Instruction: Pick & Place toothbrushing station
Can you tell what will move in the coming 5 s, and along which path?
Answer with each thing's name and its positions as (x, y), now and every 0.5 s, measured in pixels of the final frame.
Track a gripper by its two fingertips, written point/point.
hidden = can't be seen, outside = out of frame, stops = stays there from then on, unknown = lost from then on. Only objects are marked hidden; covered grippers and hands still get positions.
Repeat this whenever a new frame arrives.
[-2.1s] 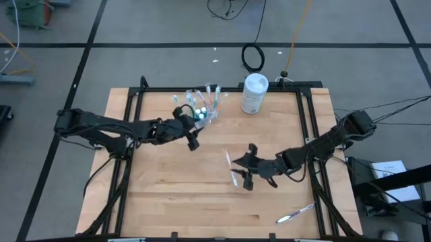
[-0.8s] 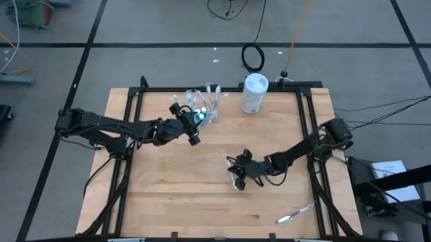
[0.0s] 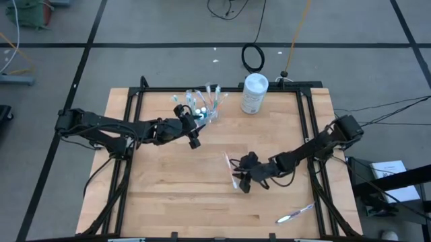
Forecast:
pink and white toothbrush: (230, 170) (229, 172) (228, 168) (229, 160) (231, 152) (228, 153) (225, 153) (225, 151) (224, 148) (223, 134) (220, 106)
robot's left gripper: (202, 116)/(206, 124) (202, 116)/(206, 124) (202, 116)/(206, 124) (203, 117)/(206, 125) (220, 151)/(218, 159) (227, 161)/(225, 168) (228, 154)/(228, 160) (228, 157)/(228, 158) (228, 154)/(228, 155) (226, 140)/(226, 141) (222, 105)/(222, 105)
robot's right gripper: (232, 174)/(233, 170) (230, 182)/(232, 176) (228, 176)/(229, 174) (236, 168)/(236, 168) (232, 159)/(232, 159) (229, 161)/(229, 161) (227, 159)/(227, 159) (227, 156)/(227, 156) (229, 151)/(229, 149) (236, 138)/(237, 136) (247, 123)/(249, 121)

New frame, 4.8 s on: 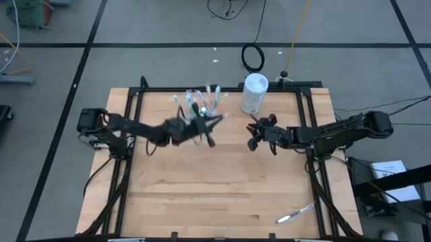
pink and white toothbrush: (220, 113) (220, 95) (218, 99) (216, 102) (214, 106) stops
robot's left gripper: (223, 118)/(223, 118) (221, 98)/(221, 99) (214, 99)/(214, 99) (211, 104)/(212, 105) (210, 104)/(215, 108) (210, 108)/(216, 116) (210, 133)/(211, 141) (212, 142)/(212, 148) (213, 142)/(214, 148) (213, 154)/(213, 159) (212, 158)/(212, 164)
robot's right gripper: (246, 128)/(247, 126) (246, 121)/(248, 120) (245, 124)/(247, 122) (244, 125)/(246, 123) (242, 130)/(244, 128) (237, 158)/(237, 157) (229, 174)/(228, 169) (243, 193)/(242, 188) (295, 210)/(294, 205) (307, 209)/(307, 204) (311, 210)/(311, 206)

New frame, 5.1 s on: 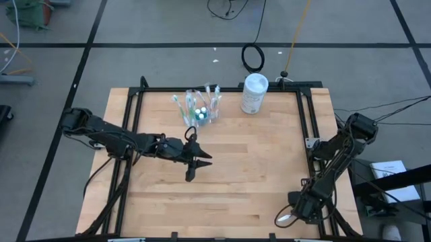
purple and white toothbrush: (296, 212) (297, 209) (276, 206) (258, 194) (243, 177) (227, 161) (225, 154) (225, 151) (225, 149) (225, 147) (215, 134)
robot's left gripper: (212, 158)/(212, 164) (212, 158)/(212, 164) (214, 157)/(214, 162) (215, 158)/(215, 164) (214, 157)/(215, 161) (223, 141)/(224, 144) (226, 140)/(227, 143) (226, 140)/(227, 143) (226, 140)/(226, 141) (226, 137)/(226, 138) (222, 130)/(222, 130)
robot's right gripper: (311, 210)/(311, 205) (311, 208)/(310, 204) (299, 210)/(299, 209) (260, 205)/(260, 204) (236, 154)/(235, 154) (229, 143)/(229, 143) (229, 138)/(229, 138) (228, 136)/(228, 136) (228, 137)/(227, 137) (230, 137)/(229, 135) (238, 134)/(239, 132)

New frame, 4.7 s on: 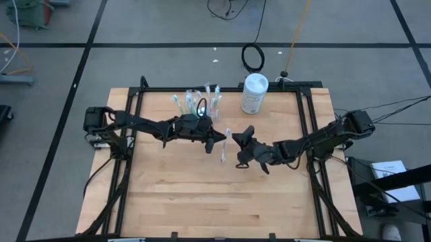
purple and white toothbrush: (225, 145) (208, 127) (191, 108) (189, 111) (188, 114) (187, 116) stops
robot's left gripper: (226, 137)/(226, 137) (212, 117)/(212, 117) (189, 99)/(190, 99) (185, 101)/(185, 101) (186, 110)/(186, 110) (188, 112)/(190, 114) (181, 110)/(184, 113) (179, 118)/(180, 122) (170, 131)/(170, 131) (166, 139)/(166, 139) (167, 148)/(167, 149)
robot's right gripper: (232, 137)/(232, 135) (241, 141)/(241, 139) (252, 149)/(252, 146) (262, 147)/(261, 144) (262, 147)/(261, 145) (261, 144)/(261, 140) (265, 148)/(263, 142) (274, 146)/(273, 142) (279, 152)/(278, 149) (277, 155)/(276, 152) (274, 157)/(273, 154)

